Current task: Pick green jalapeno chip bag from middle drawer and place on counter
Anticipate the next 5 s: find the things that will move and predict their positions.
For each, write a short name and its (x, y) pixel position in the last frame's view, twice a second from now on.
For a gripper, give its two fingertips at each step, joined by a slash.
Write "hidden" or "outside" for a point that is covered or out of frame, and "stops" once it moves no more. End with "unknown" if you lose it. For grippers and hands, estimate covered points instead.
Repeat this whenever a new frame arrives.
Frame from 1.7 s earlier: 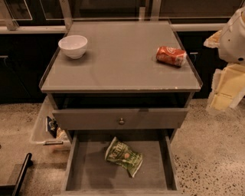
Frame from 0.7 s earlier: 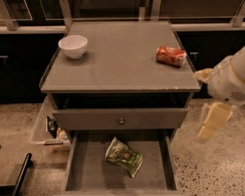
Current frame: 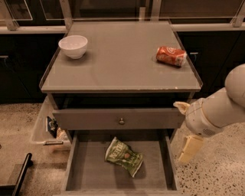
robot gripper: (173, 104)/(180, 161) (174, 103)/(180, 161) (171, 110)/(175, 164) (166, 120)/(168, 170) (162, 130)/(161, 176) (156, 134)/(153, 178) (151, 139)/(145, 181) (143, 143)/(135, 182) (136, 142)/(128, 180) (131, 142)/(124, 178) (128, 145)/(122, 174)

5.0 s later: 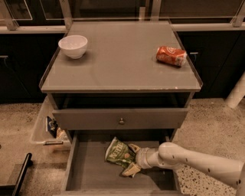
green jalapeno chip bag: (124, 157) (123, 157) (122, 157) (122, 158) (126, 154) (131, 146) (133, 144) (132, 142) (131, 136) (135, 119) (140, 106)
robot gripper: (128, 145)/(122, 174) (127, 148)/(123, 169) (126, 150)/(123, 163) (125, 152)/(124, 161) (128, 148)/(128, 158) (133, 141)/(134, 150) (135, 138)/(136, 147) (134, 136)/(135, 145) (133, 130)/(134, 140) (137, 111)/(139, 121) (143, 95)/(144, 105)

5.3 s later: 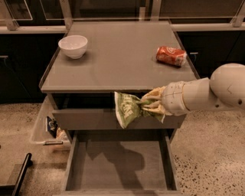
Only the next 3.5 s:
green jalapeno chip bag: (138, 108) (133, 108) (130, 97) (128, 73) (129, 66) (131, 62) stops
robot gripper: (141, 99)/(142, 108) (135, 99)/(137, 108) (132, 87)/(134, 96) (130, 63)/(132, 73) (131, 58)/(132, 66) (133, 57)/(134, 64) (136, 55)/(135, 63) (137, 50)/(133, 69)

